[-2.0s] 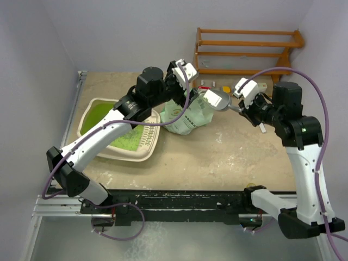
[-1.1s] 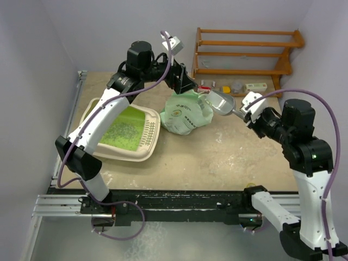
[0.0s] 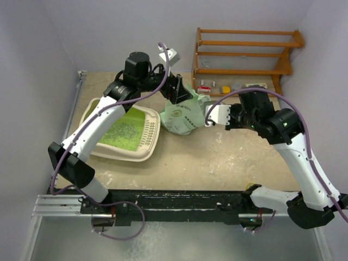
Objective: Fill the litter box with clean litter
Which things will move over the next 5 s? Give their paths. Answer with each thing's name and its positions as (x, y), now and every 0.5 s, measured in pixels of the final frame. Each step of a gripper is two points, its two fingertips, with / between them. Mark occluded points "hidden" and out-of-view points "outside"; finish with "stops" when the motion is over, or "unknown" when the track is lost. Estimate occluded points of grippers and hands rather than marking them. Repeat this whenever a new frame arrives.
metal scoop: (214, 109) (221, 102) (227, 102) (223, 106) (222, 103) (220, 104) (218, 108) (215, 110) (210, 127) (195, 150) (190, 156)
robot's left gripper: (182, 84)/(192, 96) (187, 87)/(195, 98) (194, 84)/(200, 94) (199, 86)/(201, 94) (200, 89)/(202, 96) (204, 92)/(206, 95) (205, 97)/(206, 97) (199, 94)/(200, 95) (195, 94)/(196, 94) (189, 94)/(190, 94) (170, 99)/(175, 100)
robot's right gripper: (236, 113)/(236, 112) (241, 103)/(242, 102) (252, 115)/(252, 114) (247, 119)/(247, 119) (248, 116)/(248, 115) (246, 117)/(246, 116) (243, 120)/(244, 119) (240, 113)/(242, 111) (228, 105)/(238, 86) (233, 137)/(239, 117) (229, 144)/(235, 127)

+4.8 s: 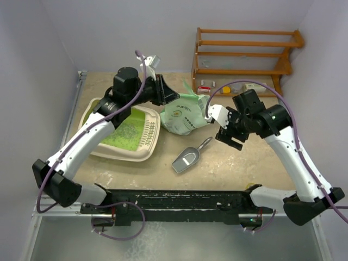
metal scoop: (190, 157) (190, 156) (190, 156) (190, 156) (190, 155) (190, 155) (191, 154) (193, 154) (198, 155) (210, 155) (214, 145)
robot's left gripper: (177, 95)/(179, 95) (159, 113)/(166, 114) (184, 151)/(192, 157) (181, 160)/(190, 169) (190, 156)/(197, 164) (191, 155)/(196, 162) (193, 162)/(198, 169) (195, 164)/(196, 164) (197, 160)/(198, 161) (211, 168)/(211, 169) (217, 154)/(217, 155)
robot's right gripper: (230, 144)/(235, 126) (227, 138)/(235, 126) (221, 133)/(230, 131) (221, 138)/(231, 134) (225, 132)/(234, 131) (225, 129)/(234, 128) (226, 129)/(235, 128) (225, 128)/(233, 128) (231, 123)/(235, 123) (231, 130)/(234, 127) (230, 129)/(233, 126)

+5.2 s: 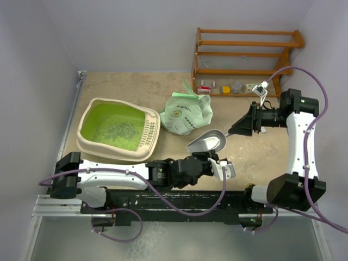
metal scoop: (214, 140) (212, 137) (211, 137) (208, 133) (209, 131) (215, 104) (229, 76) (230, 100) (226, 108) (214, 107) (205, 107)
robot's left gripper: (215, 150)/(215, 151) (214, 146)/(214, 147) (213, 147)/(213, 148) (208, 143)/(208, 144) (200, 130)/(207, 146) (191, 112)/(203, 133) (161, 49)/(181, 64) (177, 87)/(188, 102) (177, 88)/(188, 103) (182, 97)/(182, 98) (180, 96)/(180, 97)
robot's right gripper: (229, 130)/(231, 126) (227, 130)/(228, 128) (227, 129)/(227, 128) (225, 129)/(226, 128) (225, 128)/(226, 127) (231, 100)/(232, 100) (243, 74)/(246, 74) (242, 97)/(246, 97) (235, 104)/(238, 103) (222, 101)/(224, 100) (208, 101)/(211, 100)

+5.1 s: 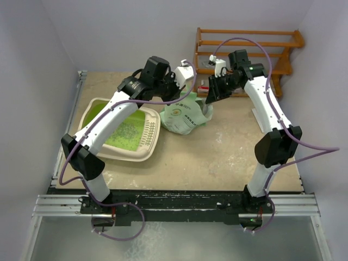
metal scoop: (203, 107) hidden hidden hidden hidden hidden hidden (201, 104) (210, 105) (219, 107) (226, 105)
robot's left gripper: (180, 96)/(180, 97) (181, 97)/(181, 98) (182, 96)/(183, 97) (184, 96)/(184, 97) (184, 96)/(185, 96) (184, 95)/(185, 96) (180, 83)/(188, 92) (170, 76)/(182, 88) (164, 72)/(177, 85) (154, 70)/(169, 82) (150, 70)/(166, 83)
robot's right gripper: (207, 102)/(210, 101) (200, 107)/(202, 106) (194, 109)/(197, 108) (191, 109)/(193, 109) (192, 109)/(194, 109) (196, 109)/(197, 109) (200, 104)/(201, 105) (211, 100)/(211, 101) (228, 101)/(229, 102) (238, 102)/(238, 103) (243, 105)/(243, 107)

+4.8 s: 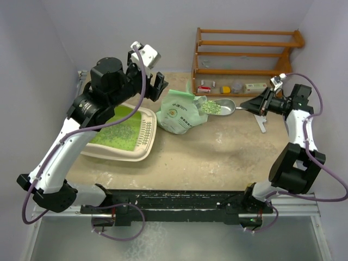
metal scoop: (224, 107) (227, 103) (229, 97) (221, 90) (208, 84) (191, 80) (171, 82) (154, 89) (139, 98) (134, 102) (130, 99)
robot's left gripper: (152, 69)/(167, 82) (150, 71)/(165, 83) (148, 70)/(164, 82) (149, 69)/(165, 81) (142, 67)/(159, 78) (135, 65)/(153, 74) (133, 63)/(151, 73) (132, 65)/(150, 74) (121, 71)/(140, 79) (100, 80)/(120, 84) (94, 87)/(114, 90)
robot's right gripper: (241, 104)/(241, 106) (245, 104)/(245, 105) (249, 94)/(249, 95) (242, 87)/(241, 88) (227, 78)/(227, 80) (211, 72)/(210, 74) (188, 72)/(188, 74) (167, 73)/(167, 75) (151, 84)/(152, 84) (144, 93)/(145, 92) (141, 93)/(143, 91)

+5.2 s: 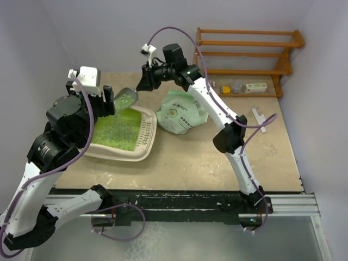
metal scoop: (127, 97) (115, 100) (113, 104) (121, 99) hidden hidden hidden (219, 95) (204, 106) (201, 107) hidden
robot's left gripper: (92, 89)/(112, 91) (88, 94)/(107, 96) (83, 97)/(102, 98) (84, 96)/(103, 98) (117, 83)/(137, 90) (168, 73)/(181, 89) (174, 83)/(183, 100) (176, 90)/(181, 100) (177, 94)/(178, 95) (176, 96)/(177, 97) (177, 97)/(178, 98)
robot's right gripper: (136, 89)/(138, 87) (120, 94)/(122, 90) (117, 101)/(118, 96) (126, 96)/(127, 92) (192, 44)/(196, 40) (249, 64)/(254, 62) (234, 84)/(237, 84) (229, 88)/(232, 87) (212, 97)/(215, 96) (202, 104)/(205, 103) (190, 105)/(192, 104)

